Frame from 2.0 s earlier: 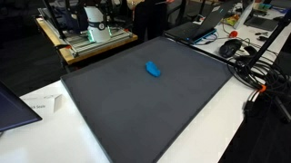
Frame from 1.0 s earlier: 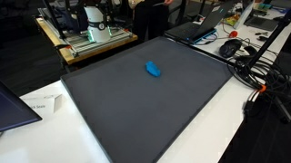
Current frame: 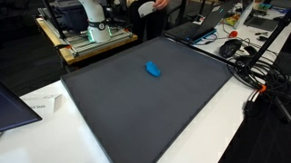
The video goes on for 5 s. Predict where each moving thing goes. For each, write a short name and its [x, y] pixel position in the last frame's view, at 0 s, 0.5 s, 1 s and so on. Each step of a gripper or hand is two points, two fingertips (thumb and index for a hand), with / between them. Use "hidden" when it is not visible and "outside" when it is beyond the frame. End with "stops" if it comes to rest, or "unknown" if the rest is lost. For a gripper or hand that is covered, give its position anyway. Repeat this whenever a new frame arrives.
white dough scraper: [147, 9] [124, 8] [104, 7] [101, 6] [100, 5] [104, 5] [128, 10] [143, 14] [147, 15] [157, 14] [168, 15]
hand on the right: [154, 5]/[157, 9] [133, 4]/[136, 8] [114, 3]/[117, 7] [111, 2]/[115, 6] [119, 7]/[121, 12] [152, 12]/[152, 17] [167, 12]/[167, 17] [163, 6]/[164, 9] [159, 3]/[159, 6] [162, 2]/[164, 4] [169, 0]/[172, 3]
hand on the left: outside outside outside outside outside [128, 2]/[126, 5] outside [130, 10]/[129, 14] [132, 4]/[130, 7] [136, 1]/[134, 4] [141, 1]/[138, 4]
gripper: [113, 17]/[124, 10] [109, 7]/outside [98, 5]/outside [96, 5]/[98, 1] [96, 4]/[96, 3] [94, 3]/[95, 2] [126, 6]/[126, 6] [144, 12]/[144, 12] [143, 12]/[143, 12] [159, 9]/[159, 9] [168, 10]/[169, 11]

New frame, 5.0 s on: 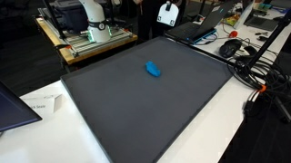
white dough scraper: [168, 15] [174, 27] [178, 40] [177, 48] [177, 52] [179, 56] [179, 59] [177, 57] [174, 53] [170, 50] [165, 49]
hand on the right: [169, 0]/[172, 3] outside [172, 4]/[174, 7] [170, 4]/[172, 7] [169, 5]/[170, 8] [168, 5]/[168, 8] [167, 5]/[167, 9] [167, 5]/[168, 8] [168, 4]/[169, 7] [169, 0]/[171, 2] outside
gripper: [168, 10]/[169, 11] [175, 24]/[175, 24] [179, 37]/[180, 37] [178, 44]/[178, 45] [176, 46]/[177, 46] [179, 51]/[180, 52] [180, 56]/[181, 56] [178, 56]/[178, 56] [174, 51]/[175, 51] [170, 48]/[170, 47] [165, 46]/[165, 45]

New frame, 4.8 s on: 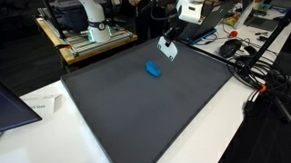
white dough scraper: [168, 48] [161, 49] [155, 52] [150, 54] [145, 54] [146, 52] [148, 49] [151, 46] [152, 44] [153, 42] [153, 42]
gripper: [167, 46]/[167, 46] [160, 47]/[160, 46] [152, 51]/[153, 50] [152, 51]/[152, 50] [142, 54]/[142, 53] [138, 48]/[139, 47] [144, 50]/[144, 49] [146, 47]/[146, 46] [146, 43]/[146, 43] [144, 41]/[145, 40] [151, 43]/[151, 43]

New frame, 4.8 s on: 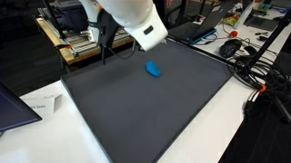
white dough scraper: [153, 41] [153, 45] [153, 48] [146, 45] [146, 43] [153, 44] [155, 51] [154, 56] [153, 60] [151, 62] [148, 64]
gripper: [148, 42]/[148, 41] [153, 47]/[153, 46] [151, 47]/[151, 47] [145, 43]/[145, 42] [145, 41]/[145, 41] [153, 42]/[153, 42] [155, 50]/[155, 50] [153, 57]/[153, 57] [152, 59]/[152, 59] [151, 61]/[151, 60] [148, 63]/[148, 62]

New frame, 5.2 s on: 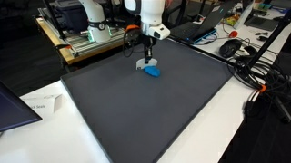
white dough scraper: [147, 64] [139, 67] [131, 67] [132, 57] [139, 50] [145, 45] [149, 42] [154, 42] [159, 44] [158, 49] [156, 54]
gripper: [146, 64]/[146, 63] [139, 67]/[139, 66] [130, 67]/[130, 66] [131, 55]/[131, 55] [138, 47]/[139, 47] [145, 42]/[145, 42] [149, 39]/[150, 39] [152, 40]/[153, 39] [157, 42]/[157, 41] [157, 46]/[158, 46] [154, 53]/[155, 52]

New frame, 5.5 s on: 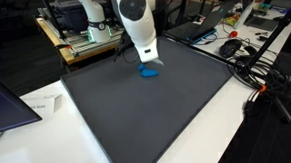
white dough scraper: [154, 59] [154, 58] [157, 53] [152, 53] [147, 53] [146, 55] [144, 57] [142, 58] [137, 60] [132, 62] [129, 65]
hand on the right: outside [165, 1]/[167, 3] [165, 2]/[165, 5] [164, 3]/[164, 6] [164, 3]/[164, 6] [163, 3]/[163, 6] [162, 3]/[162, 7] [161, 3]/[161, 7] [162, 4]/[161, 7] [163, 4]/[163, 8] [164, 4]/[164, 8]
gripper: [151, 59]/[151, 59] [151, 58]/[151, 58] [153, 52]/[153, 52] [150, 51]/[150, 50] [143, 52]/[144, 51] [142, 53]/[143, 52] [140, 55]/[141, 55] [139, 56]/[139, 56] [133, 59]/[133, 59] [130, 60]/[130, 60] [127, 63]/[128, 63]

